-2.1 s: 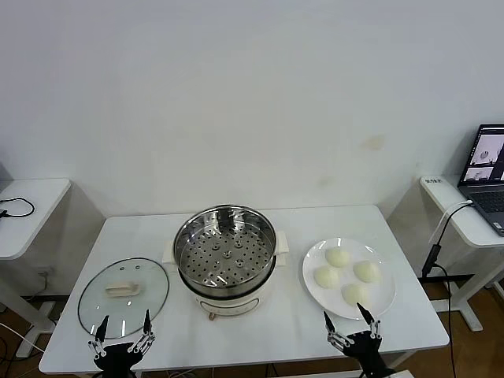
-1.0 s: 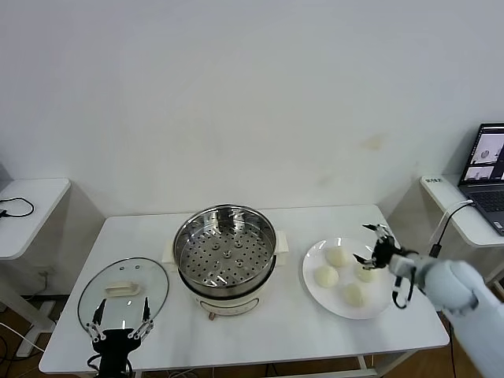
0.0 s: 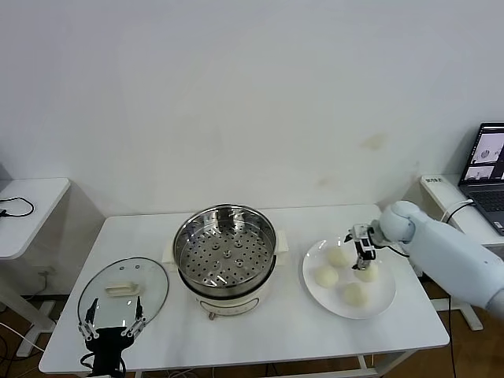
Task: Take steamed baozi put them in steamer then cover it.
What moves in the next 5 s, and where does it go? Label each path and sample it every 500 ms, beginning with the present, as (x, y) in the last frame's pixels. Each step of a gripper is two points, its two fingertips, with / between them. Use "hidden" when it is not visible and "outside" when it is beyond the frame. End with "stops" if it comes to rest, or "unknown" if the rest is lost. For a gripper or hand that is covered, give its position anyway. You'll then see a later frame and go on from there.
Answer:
white baozi: (338, 257) (338, 256) (337, 255) (334, 241) (314, 211) (268, 199) (232, 215) (222, 226) stops
robot's left gripper: (96, 300)/(137, 297) (93, 298)/(135, 296) (92, 298)/(134, 296) (97, 297)/(138, 295) (97, 291)/(138, 289) (87, 290)/(129, 287) (81, 288)/(124, 284) (80, 287)/(123, 283) (80, 285)/(124, 281) (83, 280)/(127, 277) (94, 274)/(137, 273)
robot's right gripper: (345, 245)/(350, 270) (339, 247)/(344, 269) (337, 248)/(341, 264) (337, 227)/(341, 245) (307, 188)/(312, 207) (246, 193)/(256, 211) (221, 213)/(237, 225) (214, 223)/(232, 231) (210, 213)/(235, 225) (244, 190)/(265, 212) (315, 217)/(330, 244)

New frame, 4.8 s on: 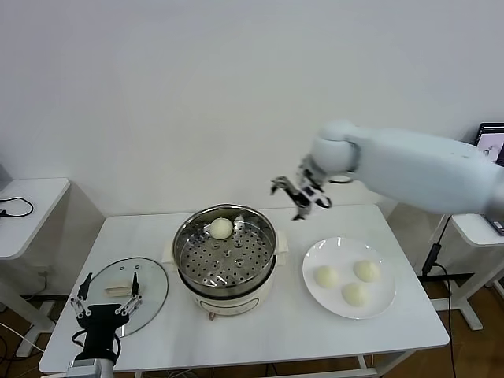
white baozi: (326, 276) (326, 276) (326, 276) (326, 276) (324, 273) (323, 260) (311, 231) (263, 231) (215, 231) (207, 239) (199, 248)
robot's left gripper: (91, 275)/(135, 274) (92, 274)/(134, 273) (85, 275)/(128, 274) (84, 275)/(127, 274) (84, 275)/(127, 273) (85, 272)/(128, 271) (87, 268)/(129, 267) (82, 267)/(125, 266) stops
robot's right gripper: (291, 201)/(308, 228) (328, 239)/(341, 267) (328, 257)/(339, 284) (324, 262)/(333, 288) (323, 267)/(329, 285) (325, 251)/(331, 270) (308, 205)/(314, 225) (250, 201)/(255, 222) (213, 225)/(216, 246) (202, 237)/(204, 258) (199, 238)/(201, 261)

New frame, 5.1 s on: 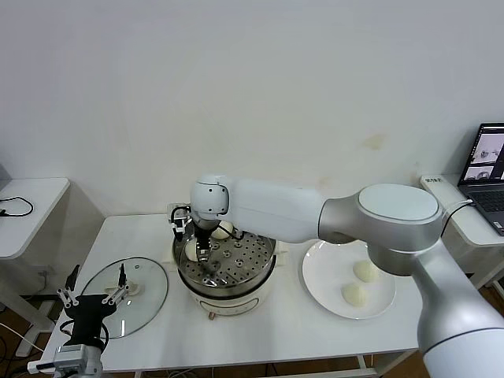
white baozi: (355, 295) (355, 295) (355, 295) (355, 295) (355, 295) (355, 294) (355, 291) (355, 280) (353, 258) (326, 216) (269, 217)
robot's left gripper: (78, 267)/(122, 265) (79, 265)/(123, 264) (89, 269)/(131, 268) (96, 272)/(138, 272) (99, 274)/(140, 274) (97, 274)/(138, 274) (95, 274)/(137, 274) (94, 273)/(136, 273) (93, 270)/(135, 270) (88, 270)/(131, 270) (81, 272)/(125, 271)
robot's right gripper: (199, 236)/(201, 262) (223, 219)/(231, 246) (294, 223)/(307, 251) (344, 251)/(358, 280) (356, 275)/(369, 304) (355, 282)/(367, 310) (352, 284)/(360, 305) (353, 278)/(359, 296) (351, 247)/(357, 266) (319, 206)/(326, 226) (260, 212)/(269, 232)

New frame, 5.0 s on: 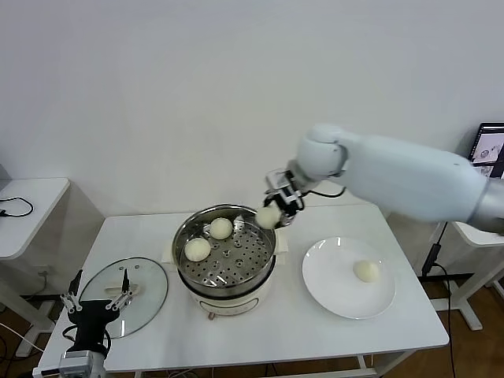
white baozi: (269, 217) (239, 241) (216, 262) (218, 270) stops
robot's left gripper: (81, 272)/(125, 271) (74, 271)/(119, 269) (72, 271)/(117, 269) (71, 272)/(116, 269) (71, 270)/(116, 268) (76, 266)/(121, 265) (87, 263)/(131, 263) (91, 266)/(134, 267) stops
robot's right gripper: (260, 212)/(269, 232) (221, 241)/(236, 256) (209, 259)/(229, 270) (209, 267)/(230, 276) (208, 255)/(238, 268) (238, 221)/(264, 239) (305, 214)/(321, 240) (356, 233)/(367, 261) (367, 255)/(375, 282) (364, 257)/(370, 283) (365, 260)/(370, 284)

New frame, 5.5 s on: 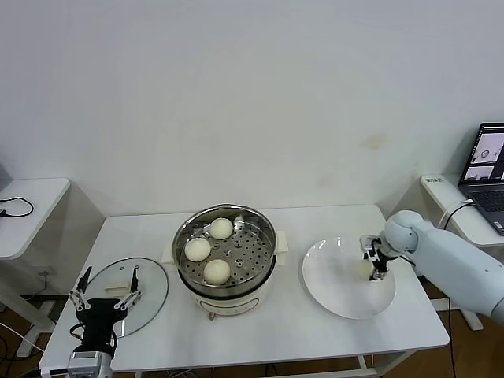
white baozi: (366, 269) (363, 246) (333, 222) (281, 218) (253, 231) (244, 245) stops
robot's left gripper: (90, 269)/(134, 269) (90, 266)/(134, 267) (93, 265)/(137, 267) (89, 265)/(133, 266) (89, 265)/(133, 266) (90, 264)/(133, 265) (90, 265)/(133, 265) (90, 264)/(134, 265) (92, 266)/(135, 266) (93, 267)/(136, 268) (86, 265)/(121, 277)
robot's right gripper: (367, 260)/(371, 280) (368, 241)/(372, 261) (333, 207)/(338, 229) (275, 207)/(279, 230) (248, 225)/(249, 248) (245, 234)/(246, 256) (246, 230)/(247, 257) (249, 219)/(248, 248) (257, 200)/(247, 229) (304, 180)/(279, 199) (389, 228)/(358, 233)

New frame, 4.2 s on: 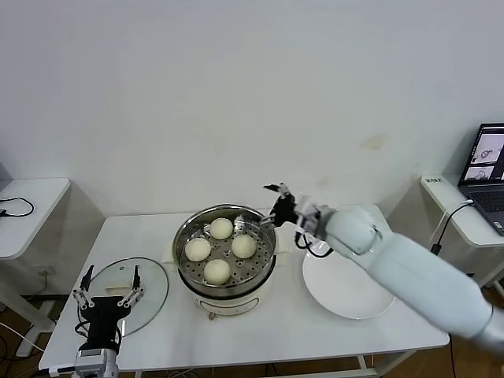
glass lid with cream handle: (124, 298) (124, 298) (124, 298) (124, 298) (124, 298) (124, 297) (123, 293) (114, 286) (102, 278) (91, 271) (125, 258)
robot's left gripper: (93, 267)/(135, 267) (89, 265)/(131, 268) (90, 269)/(116, 285) (110, 280)/(119, 299) (121, 272)/(126, 292) (120, 262)/(123, 282) (116, 258)/(120, 276) (118, 265)/(120, 272) (109, 264)/(110, 265) (82, 251)/(83, 253) (111, 221)/(112, 223)
robot's right gripper: (266, 187)/(250, 214) (341, 195)/(312, 207) (404, 247)/(371, 250) (421, 273)/(387, 274) (425, 288)/(391, 288) (425, 293)/(391, 293) (423, 296)/(389, 295) (420, 297)/(387, 297) (417, 296)/(384, 297) (410, 294)/(377, 297) (404, 294)/(371, 298)

